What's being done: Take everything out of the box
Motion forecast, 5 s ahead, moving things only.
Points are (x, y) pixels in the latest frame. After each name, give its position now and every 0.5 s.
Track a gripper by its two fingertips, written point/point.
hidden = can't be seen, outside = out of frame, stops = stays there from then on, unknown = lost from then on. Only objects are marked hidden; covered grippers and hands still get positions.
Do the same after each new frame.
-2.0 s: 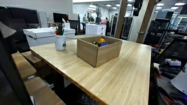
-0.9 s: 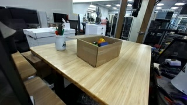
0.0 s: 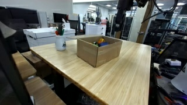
cardboard box: (98, 50) (98, 50) (98, 50) (101, 49) (103, 48) stops
large blue cube: (103, 46) (103, 46) (103, 46) (105, 46) (109, 45) (109, 45) (109, 45) (109, 45) (109, 45) (109, 45) hidden
orange toy: (100, 42) (100, 42) (100, 42) (101, 42) (104, 41) (105, 41) (105, 41) hidden hidden hidden hidden
yellow toy vehicle: (102, 41) (102, 41) (102, 41) (103, 40) (105, 40) (106, 40) (106, 40) hidden hidden hidden hidden
gripper: (119, 31)/(117, 32) (116, 37)/(113, 38) (115, 41)/(111, 42) (117, 40)/(112, 40) (119, 39)/(113, 40) (119, 39)/(113, 39) (116, 39)/(110, 40) (111, 42)/(106, 44) (109, 45)/(104, 48) (108, 46)/(103, 50) (106, 49)/(101, 53)

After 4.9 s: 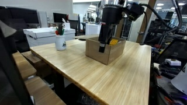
cardboard box: (104, 48) (104, 49) (100, 49) (96, 49) (96, 48) stops
yellow studded brick: (114, 42) (112, 45) (110, 45) (108, 43) (107, 41) (105, 43) stops
gripper: (106, 48)/(102, 52) (104, 52)/(101, 55) (102, 53)/(101, 54) (102, 53)/(101, 53) (100, 49)/(99, 49) (97, 32)/(96, 31) (101, 25)/(98, 23) (105, 30)/(99, 26) (106, 36)/(103, 35) (104, 39)/(104, 39) (104, 42)/(103, 42)

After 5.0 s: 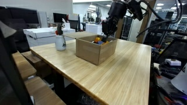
cardboard box: (95, 48) (95, 48) (96, 49) (97, 50) (97, 50) (97, 50) (97, 50) (97, 51) (96, 51) (96, 52) (95, 50)
yellow studded brick: (105, 43) (105, 44) (108, 45) (112, 46) (112, 46) (112, 46) (112, 46) (112, 46) (112, 46) (111, 47) (110, 47)
gripper: (104, 42)/(103, 42) (105, 43)/(104, 43) (110, 46)/(109, 46) (113, 46)/(113, 46) (112, 43)/(109, 43) (112, 43)/(108, 44) (112, 46)/(108, 50) (108, 48)/(104, 51) (105, 51)/(102, 53) (103, 54)/(103, 55) (103, 54)/(103, 54)

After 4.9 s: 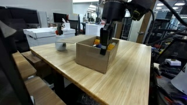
cardboard box: (95, 52) (95, 46) (94, 39) (95, 34) (96, 33) (97, 31) (96, 29) (95, 26) (94, 25) stops
gripper: (103, 54)/(103, 55) (101, 48)/(100, 49) (99, 30)/(98, 29) (100, 22)/(99, 21) (102, 21)/(101, 20) (102, 18)/(101, 16) (97, 8)/(96, 7) (97, 4)/(96, 2) (98, 1)/outside (98, 2)/outside (98, 3)/(97, 0)

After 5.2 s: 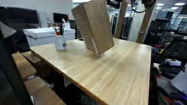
cardboard box: (93, 26) (93, 23) (94, 23) (93, 21) (92, 19) (92, 17) (91, 14) (91, 11) (91, 9) (91, 6) (91, 4)
green wheeled toy: hidden hidden (109, 39) (119, 44) (120, 44) stops
small blue block: hidden hidden hidden hidden hidden hidden hidden (92, 50) (92, 50) (92, 50) (87, 48)
yellow car-shaped block: hidden hidden hidden (108, 40) (106, 39) (104, 38) (103, 35) (101, 32) (100, 30) (99, 26) (98, 39)
green, white and black block: hidden hidden hidden hidden hidden hidden hidden hidden hidden (102, 19) (124, 38)
gripper: (98, 1)/outside outside outside outside outside outside outside outside outside outside outside

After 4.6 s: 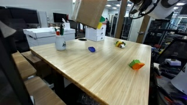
cardboard box: (91, 6) (91, 4) (90, 5) (90, 9) (93, 20) (92, 24) (95, 28) (102, 33) (107, 34) (106, 32) (103, 32)
large blue cube: hidden hidden (115, 50) (124, 54) stops
small blue block: (92, 50) (86, 48) (82, 47) stops
yellow car-shaped block: (99, 25) (98, 43) (99, 54) (103, 57) stops
yellow studded brick: hidden hidden (88, 34) (72, 49) stops
orange toy: hidden hidden (85, 40) (77, 39) stops
yellow toy vehicle: hidden hidden (112, 45) (116, 49) (115, 49) (115, 49) (116, 49) (117, 48) stops
green, white and black block: (102, 19) (130, 43) (147, 57) stops
green, blue and grey block stack: hidden hidden (101, 30) (105, 48) (105, 48) (105, 48) hidden (108, 47) stops
gripper: outside outside outside outside (104, 2)/(104, 0) (102, 8)/(102, 5) (105, 21)/(105, 20) (110, 31)/(109, 31) (114, 30)/(114, 30) (113, 28)/(113, 29) (108, 28)/(107, 28)

